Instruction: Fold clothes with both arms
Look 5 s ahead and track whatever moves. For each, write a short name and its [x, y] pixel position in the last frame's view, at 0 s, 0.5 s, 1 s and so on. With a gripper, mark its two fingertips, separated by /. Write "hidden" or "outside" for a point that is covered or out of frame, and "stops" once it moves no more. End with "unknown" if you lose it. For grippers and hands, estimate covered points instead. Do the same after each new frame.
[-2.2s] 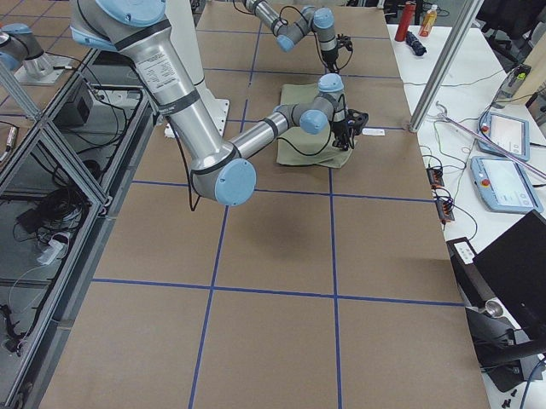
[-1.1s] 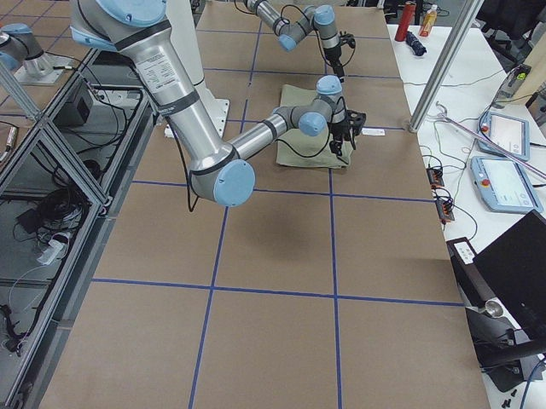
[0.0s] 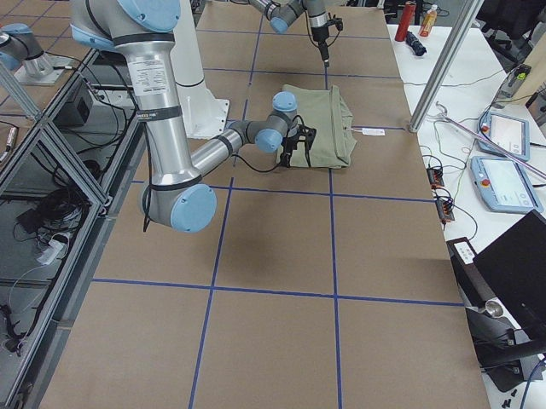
olive green shirt: [316, 127] [316, 127] [315, 127] [312, 130] [308, 132] [298, 137] [276, 146] [263, 152] stops
robot's left gripper: [324, 61]/[327, 67] [322, 59]/[325, 66] [322, 57]/[325, 64] [322, 56]/[325, 63] [322, 56]/[324, 62] [322, 55]/[324, 61] [322, 54]/[324, 60] [316, 60]/[317, 66] [287, 84]/[290, 90] [267, 97]/[272, 103] [267, 101]/[272, 108]
robot's right gripper: [294, 150]/[288, 166] [284, 152]/[278, 168] [281, 153]/[275, 168] [278, 159]/[277, 163] [276, 162]/[275, 162] [249, 164]/[248, 164] [202, 161]/[202, 162] [198, 150]/[195, 157] [240, 130]/[231, 147] [257, 118]/[247, 137] [260, 119]/[250, 137]

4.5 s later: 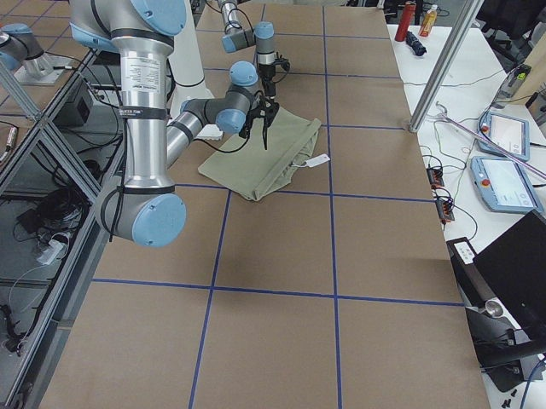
olive green shirt: [263, 152] [263, 152] [263, 152] [270, 147] [282, 139] [295, 131] [304, 127] [311, 127] [317, 127] stops
robot's left gripper: [267, 97]/[272, 104] [267, 101]/[272, 108] [269, 104]/[273, 110] [270, 106]/[271, 107] [283, 101]/[284, 101] [314, 92]/[315, 92] [343, 95]/[344, 96] [360, 102]/[360, 102] [363, 97]/[365, 103] [358, 82]/[359, 91] [338, 61]/[337, 72]
robot's right gripper: [257, 118]/[248, 137] [260, 119]/[250, 137] [260, 119]/[250, 137] [260, 119]/[250, 137] [261, 118]/[251, 136] [265, 116]/[255, 135] [267, 115]/[257, 134] [267, 115]/[257, 134] [272, 115]/[262, 133] [282, 116]/[274, 134] [286, 119]/[284, 135]

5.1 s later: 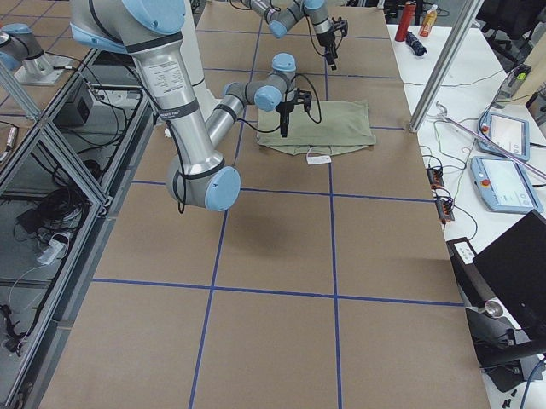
robot's left gripper: [336, 59]/[334, 70] [325, 56]/[323, 66] [323, 57]/[321, 67] [322, 58]/[320, 68] [322, 58]/[320, 68] [322, 59]/[320, 68] [321, 60]/[319, 70] stops
robot's right gripper: [285, 121]/[284, 137] [274, 127]/[280, 141] [268, 130]/[275, 143] [266, 134]/[273, 147] [266, 137]/[272, 150] [265, 140]/[272, 153] [267, 145]/[273, 157] [268, 147]/[273, 161] [279, 137]/[285, 150] [288, 135]/[293, 144] [292, 134]/[296, 141]

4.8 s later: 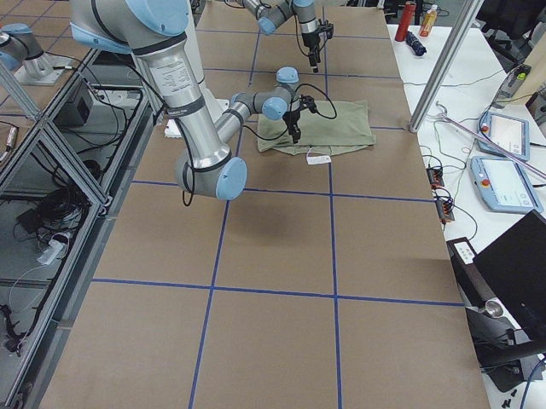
robot's left gripper: [318, 64]/[316, 73] [319, 63]/[316, 73] [318, 63]/[316, 73] [319, 63]/[316, 72] [319, 63]/[317, 72] [320, 63]/[317, 72] [319, 63]/[317, 72] [320, 63]/[317, 72] [321, 60]/[319, 68] [322, 55]/[319, 62] [323, 53]/[320, 61]
robot's right gripper: [291, 135]/[295, 143] [292, 135]/[295, 142] [292, 137]/[294, 142] [291, 139]/[293, 141] [292, 140]/[292, 140] [291, 146]/[291, 146] [288, 150]/[289, 151] [297, 140]/[302, 153] [312, 135]/[318, 149] [321, 138]/[328, 151] [325, 143]/[332, 156]

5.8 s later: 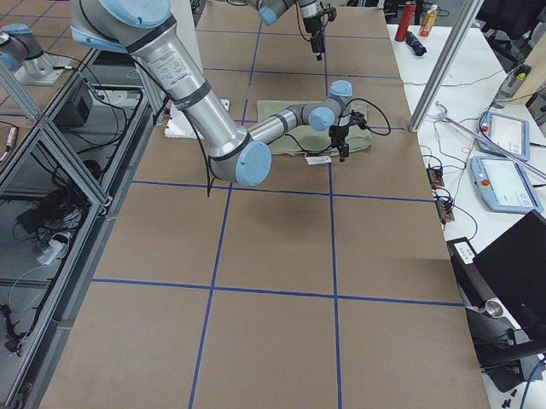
robot's left gripper: [323, 54]/[320, 61] [323, 53]/[320, 60] [325, 51]/[322, 59] [327, 50]/[324, 57] [328, 49]/[325, 56] [328, 49]/[325, 56] [328, 49]/[325, 56] [328, 49]/[325, 56] [326, 50]/[323, 57] [311, 58]/[312, 63] [287, 80]/[292, 85]
robot's right gripper: [334, 149]/[341, 161] [338, 150]/[346, 163] [346, 137]/[355, 149] [351, 138]/[360, 151] [351, 141]/[360, 154] [351, 142]/[359, 155] [354, 144]/[363, 156] [359, 147]/[368, 160] [360, 140]/[369, 153] [341, 126]/[348, 140] [312, 120]/[316, 136]

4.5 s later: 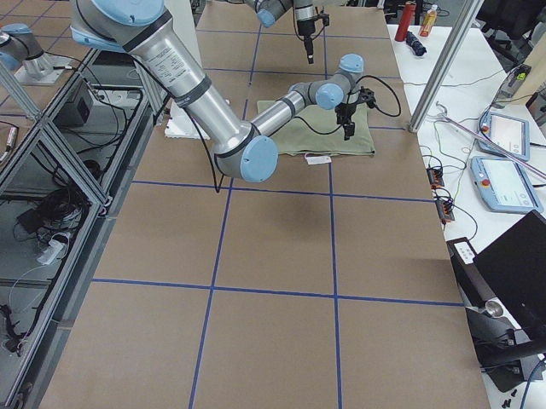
robot's left gripper: [310, 59]/[311, 64] [286, 81]/[291, 86] [267, 92]/[272, 100] [264, 97]/[269, 106] [263, 99]/[268, 107] [262, 101]/[265, 108] [261, 101]/[264, 108] [261, 103]/[263, 107] stops
robot's right gripper: [340, 126]/[347, 140] [311, 119]/[315, 135] [297, 115]/[300, 131] [294, 117]/[296, 133] [293, 118]/[295, 134] [293, 118]/[295, 134] [293, 118]/[296, 134] [294, 119]/[297, 135] [295, 119]/[298, 136] [291, 119]/[292, 135] [274, 120]/[269, 135]

